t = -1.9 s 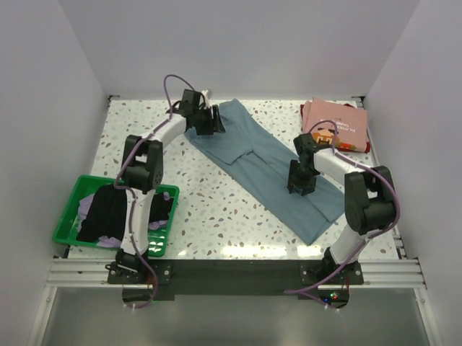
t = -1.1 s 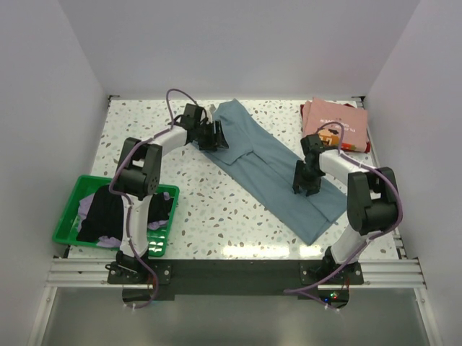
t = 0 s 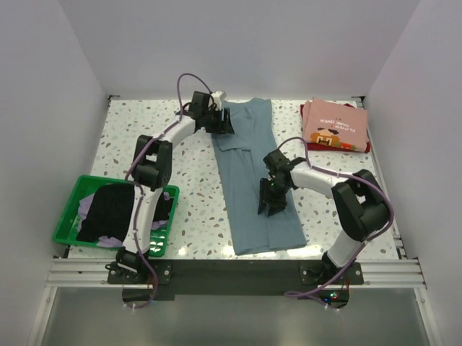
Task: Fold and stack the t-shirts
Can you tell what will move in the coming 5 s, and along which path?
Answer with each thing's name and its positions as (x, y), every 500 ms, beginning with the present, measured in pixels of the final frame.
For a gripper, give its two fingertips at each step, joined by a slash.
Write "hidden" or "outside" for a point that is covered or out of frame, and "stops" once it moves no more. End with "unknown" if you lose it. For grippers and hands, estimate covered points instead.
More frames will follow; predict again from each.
blue-grey t-shirt: (256, 179) (246, 176) stops
robot's left gripper: (222, 132)/(233, 133) (226, 126)/(237, 128) (227, 120)/(239, 121) (206, 153)/(220, 156) (198, 206)/(213, 209) (199, 218)/(213, 220) (206, 231)/(218, 234) (205, 242)/(214, 243) (208, 241)/(210, 241) stops
robot's right gripper: (259, 213)/(268, 214) (239, 211)/(249, 213) (241, 201)/(252, 201) (264, 228)/(276, 229) (268, 244)/(278, 244) (271, 248)/(276, 248) (270, 249)/(274, 248) (270, 249)/(274, 249) (271, 249)/(274, 249) (274, 249)/(274, 249) (276, 250)/(277, 250)

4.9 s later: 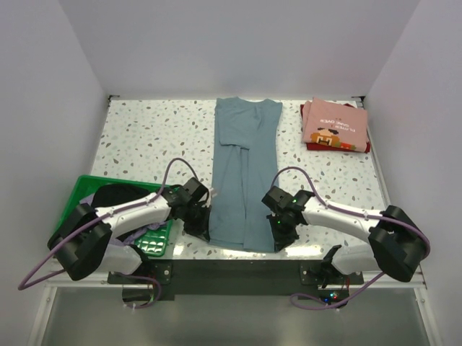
blue-grey t-shirt: (245, 175) (245, 173) (246, 164) (245, 156) (244, 148) stops
robot's left gripper: (209, 240)/(209, 240) (212, 230)/(212, 230) (216, 208)/(216, 208) (218, 175)/(218, 175) (216, 152)/(216, 152) (216, 149)/(216, 149) (206, 143)/(217, 140) (201, 162)/(212, 160) (205, 178)/(216, 176) stops
robot's right gripper: (276, 250)/(277, 250) (276, 242)/(276, 242) (272, 218)/(273, 218) (267, 184)/(268, 184) (269, 161)/(270, 161) (271, 155)/(272, 155) (266, 143)/(279, 145) (270, 160)/(282, 163) (272, 186)/(280, 188) (270, 188)/(275, 190) (270, 191)/(273, 192)

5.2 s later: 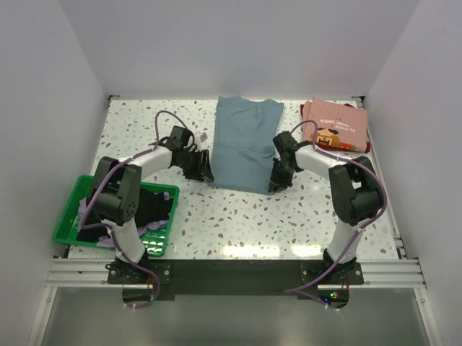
blue-grey t-shirt: (245, 145) (246, 145) (246, 146) (246, 147) (247, 149) (248, 150) (248, 150) (248, 151) (248, 159) (248, 167) (249, 166)
robot's left gripper: (205, 180)/(214, 179) (208, 183)/(214, 182) (213, 185)/(216, 184) (213, 186)/(213, 186) (212, 187)/(212, 187) (209, 188)/(215, 188) (212, 191)/(217, 191) (215, 192)/(215, 192) (211, 194)/(211, 194) (205, 197)/(205, 197) (204, 194)/(204, 194)
robot's right gripper: (270, 191)/(273, 192) (270, 192)/(272, 193) (270, 192)/(271, 192) (273, 194)/(273, 195) (274, 196)/(275, 196) (275, 197)/(276, 197) (275, 197)/(276, 197) (276, 197)/(277, 197) (281, 200)/(281, 200) (279, 210)/(279, 210) (280, 208)/(280, 209)

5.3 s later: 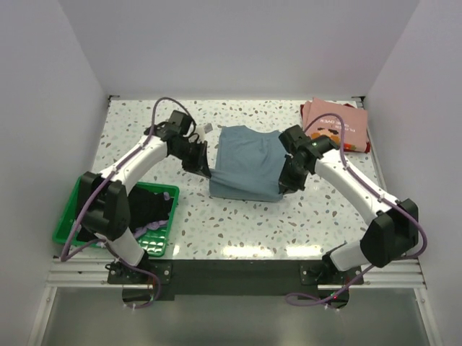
blue-grey t-shirt: (250, 165) (249, 158) (250, 154) (252, 152) (254, 150) (255, 150) (255, 150) (254, 156) (255, 178) (253, 195) (253, 200)
robot's left gripper: (210, 176)/(210, 176) (219, 146)/(219, 146) (223, 134)/(223, 134) (228, 129)/(228, 129) (222, 125)/(231, 121) (216, 136)/(227, 133) (220, 140)/(229, 140) (226, 152)/(227, 152) (223, 184)/(224, 184) (211, 199)/(220, 200) (219, 183)/(227, 184)
robot's right gripper: (282, 192)/(282, 193) (282, 163)/(282, 163) (281, 147)/(282, 148) (285, 144)/(285, 144) (284, 126)/(298, 133) (282, 142)/(295, 150) (281, 150)/(289, 155) (278, 160)/(281, 162) (281, 183)/(283, 184) (283, 199)/(295, 202) (283, 190)/(292, 193)

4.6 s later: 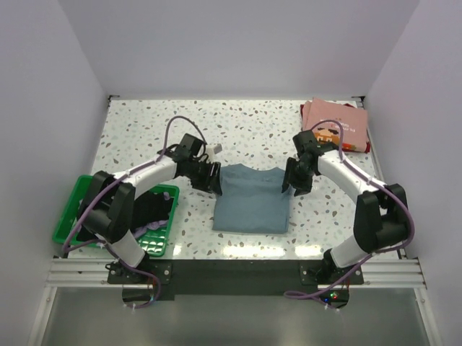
blue-grey t-shirt: (253, 200) (253, 200) (253, 199) (254, 194) (255, 184) (256, 172) (257, 170) (257, 170) (257, 170) (254, 170) (252, 171)
robot's left gripper: (213, 192)/(222, 194) (219, 184)/(227, 185) (225, 182)/(225, 182) (223, 172)/(223, 172) (220, 162)/(220, 162) (224, 146)/(224, 146) (219, 133)/(230, 131) (216, 155)/(227, 153) (222, 158)/(231, 156) (228, 164)/(229, 164) (228, 166)/(230, 165)
robot's right gripper: (283, 192)/(294, 195) (283, 190)/(291, 192) (286, 189)/(286, 189) (288, 180)/(288, 180) (290, 166)/(290, 166) (291, 155)/(291, 155) (277, 149)/(293, 154) (277, 175)/(295, 185) (277, 168)/(292, 179) (266, 164)/(281, 173) (258, 167)/(260, 168)

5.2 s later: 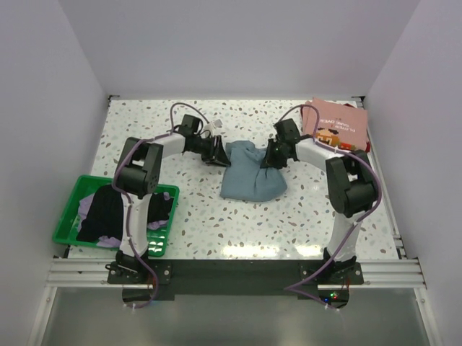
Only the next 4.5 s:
blue-grey t-shirt: (253, 172) (274, 154) (296, 137) (311, 126) (323, 117) (331, 116) (337, 123) (343, 130) stops
robot's left gripper: (226, 165)/(230, 164) (211, 161)/(216, 159) (211, 162)/(216, 160) (211, 163)/(216, 161) (211, 163)/(216, 161) (211, 165)/(216, 163) (210, 166)/(215, 164) (210, 167)/(216, 166) (204, 166)/(213, 164) (182, 144)/(200, 142)
robot's right gripper: (264, 167)/(267, 168) (295, 147)/(299, 147) (305, 122)/(309, 121) (325, 104)/(329, 104) (332, 102)/(336, 102) (344, 97)/(348, 98) (349, 106)/(356, 107) (347, 120)/(369, 123) (329, 122)/(351, 129) (274, 153)/(296, 156)

